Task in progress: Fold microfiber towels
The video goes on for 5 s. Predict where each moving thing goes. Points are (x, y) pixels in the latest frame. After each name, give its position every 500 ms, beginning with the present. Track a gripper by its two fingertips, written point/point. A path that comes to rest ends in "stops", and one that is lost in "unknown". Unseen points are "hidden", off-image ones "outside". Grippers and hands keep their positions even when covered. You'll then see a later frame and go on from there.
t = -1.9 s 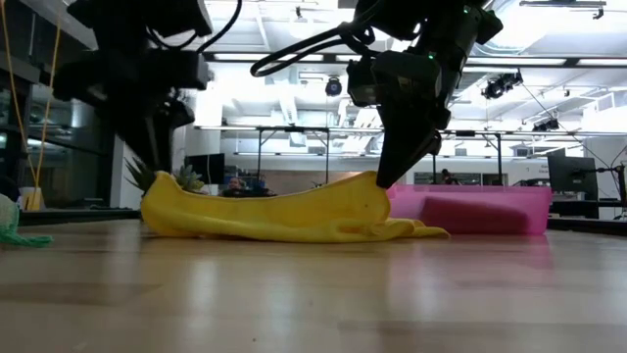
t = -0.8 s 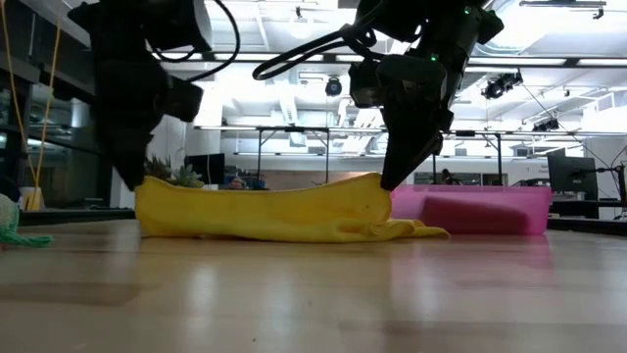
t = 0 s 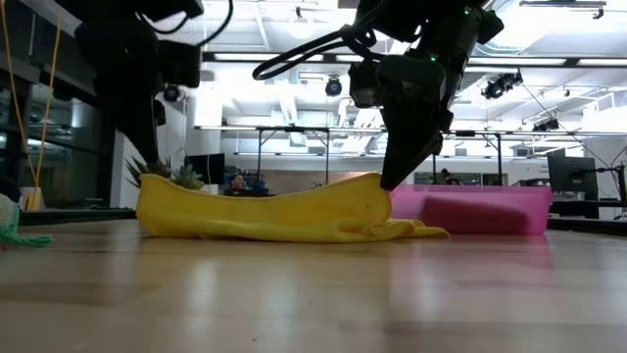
yellow microfiber towel: (280, 212) (280, 212) (280, 212) (280, 212) (280, 212) (281, 213) (282, 213) (272, 180) (265, 142) (271, 135) (274, 142)
robot's left gripper: (152, 162)/(149, 153) (163, 158)/(155, 154) (158, 177)/(152, 177) (154, 182)/(148, 182) (155, 184)/(151, 185) (153, 187)/(148, 189) (159, 191)/(155, 194) (184, 110)/(184, 110) (214, 31)/(214, 31) (229, 33)/(229, 33) (205, 62)/(205, 62)
robot's right gripper: (386, 189)/(386, 189) (386, 189)/(386, 189) (386, 189)/(386, 189) (385, 189)/(385, 189) (386, 189)/(386, 189) (384, 190)/(384, 190) (383, 190)/(383, 190) (366, 128)/(366, 128) (351, 40)/(351, 40) (353, 24)/(353, 24) (380, 44)/(380, 44)

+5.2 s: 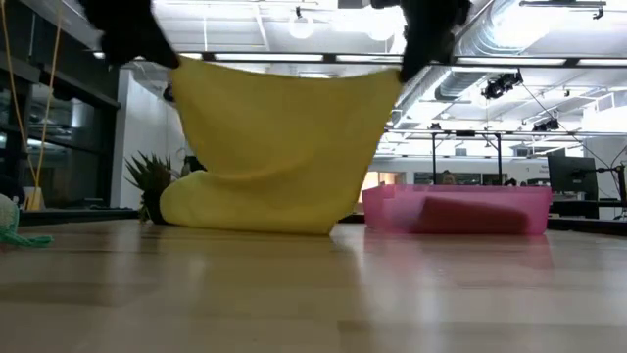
yellow microfiber towel: (274, 146) (224, 179) (226, 177) (228, 178) (231, 190) (233, 202) (236, 210) (235, 215) (225, 227) stops
robot's left gripper: (179, 67)/(179, 67) (27, 122)/(27, 122) outside (26, 114)/(26, 114) (108, 158)/(108, 158) (130, 181)/(130, 181) (142, 184)/(142, 184) (142, 180)/(146, 182) (153, 157)/(162, 163) (169, 162)/(169, 157) (145, 209)/(145, 209)
robot's right gripper: (403, 82)/(403, 82) (451, 143)/(451, 143) (535, 135)/(535, 135) (440, 127)/(440, 127) (369, 154)/(369, 154) (363, 177)/(363, 177) (359, 179)/(359, 179) (355, 183)/(357, 184) (344, 159)/(364, 171) (357, 138)/(369, 156) (341, 200)/(343, 201)

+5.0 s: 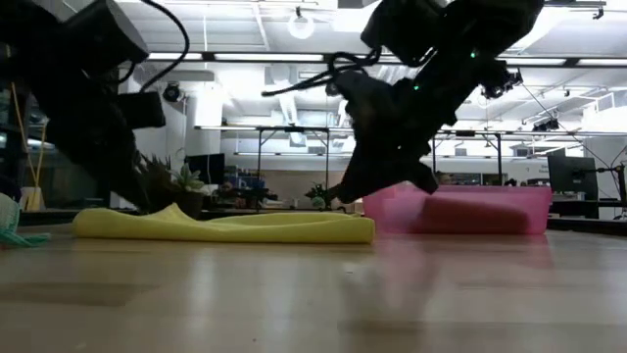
yellow microfiber towel: (225, 227) (243, 232) (260, 237) (275, 239) (278, 239) (281, 241) (287, 242) (294, 242) (301, 241) (297, 241) (284, 241)
robot's left gripper: (145, 209)/(145, 209) (149, 238)/(149, 238) (117, 248)/(117, 248) (126, 179)/(126, 179) (179, 207)/(179, 207) (195, 243)/(195, 243) (203, 215)/(203, 215) (162, 125)/(162, 125) (81, 170)/(48, 169) (93, 245)/(31, 260) (75, 256)/(48, 263)
robot's right gripper: (341, 200)/(343, 201) (388, 244)/(388, 244) (472, 273)/(472, 273) (468, 213)/(468, 213) (404, 227)/(404, 227) (420, 238)/(420, 238) (433, 236)/(433, 236) (418, 139)/(418, 139) (472, 155)/(472, 172) (471, 166)/(471, 185) (522, 162)/(483, 177)

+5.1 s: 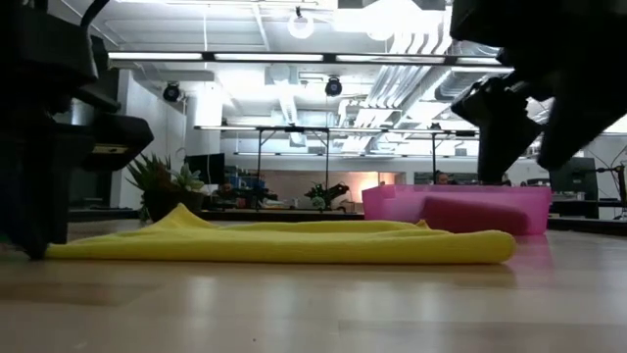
yellow microfiber towel: (281, 241) (281, 241) (271, 240) (293, 221) (313, 207) (328, 210) (325, 216) (328, 219) (312, 228) stops
robot's left gripper: (63, 259)/(53, 262) (57, 261)/(56, 262) (55, 264)/(54, 264) (29, 242)/(29, 242) (137, 172)/(137, 172) (191, 176)/(191, 176) (197, 192)/(197, 192) (202, 199)/(202, 199) (198, 200)/(199, 201) (206, 168)/(207, 170) (199, 150)/(186, 139)
robot's right gripper: (538, 170)/(485, 183) (535, 257)/(479, 246) (502, 276)/(491, 273) (518, 229)/(517, 229) (477, 155)/(477, 155) (473, 178)/(473, 178) (459, 186)/(459, 186) (453, 187)/(453, 187) (443, 185)/(451, 188) (443, 169)/(455, 175) (441, 129)/(443, 144)

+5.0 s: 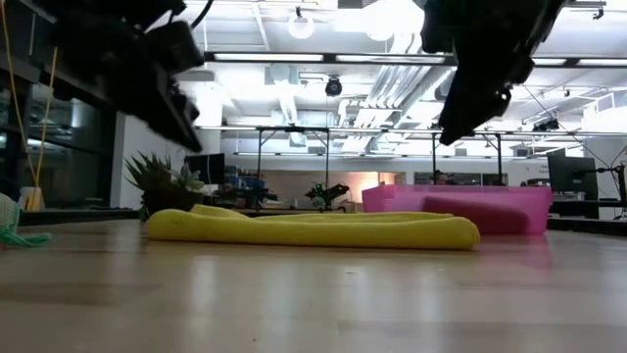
yellow microfiber towel: (312, 228) (312, 228) (312, 228) (312, 228) (310, 228) (306, 228) (303, 228) (319, 229) (335, 229) (349, 229) (353, 229)
robot's left gripper: (199, 150)/(186, 139) (203, 168)/(188, 166) (193, 174)/(165, 182) (176, 229)/(148, 241) (173, 235)/(149, 241) (185, 201)/(164, 205) (165, 176)/(148, 178) (146, 222)/(147, 221) (171, 239)/(171, 239) (199, 243)/(199, 243) (199, 242)/(199, 242)
robot's right gripper: (441, 129)/(443, 144) (460, 183)/(459, 191) (440, 178)/(433, 183) (450, 217)/(439, 215) (477, 233)/(463, 224) (481, 222)/(466, 214) (510, 203)/(498, 202) (498, 196)/(502, 203) (481, 192)/(489, 199) (543, 218)/(551, 219) (526, 191)/(540, 205)

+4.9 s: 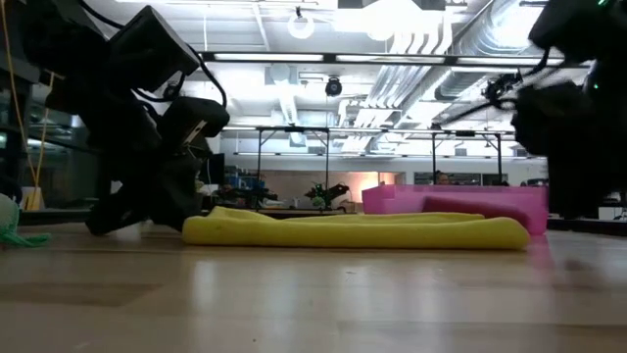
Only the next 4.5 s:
yellow microfiber towel: (353, 229) (353, 229) (353, 229) (353, 229) (353, 229) (355, 227) (358, 221) (353, 212) (347, 209) (342, 206)
robot's left gripper: (199, 242)/(199, 242) (200, 241)/(200, 241) (200, 241)/(200, 241) (201, 241)/(201, 241) (202, 241)/(202, 241) (202, 240)/(202, 240) (229, 217)/(229, 217) (220, 226)/(220, 226) (192, 242)/(192, 242) (204, 255)/(204, 255)
robot's right gripper: (551, 211)/(565, 222) (501, 180)/(532, 215) (481, 212)/(520, 250) (469, 207)/(508, 246) (451, 214)/(491, 252) (449, 206)/(475, 233) (455, 193)/(457, 196) (432, 160)/(432, 161) (414, 142)/(414, 142) (399, 147)/(400, 147)

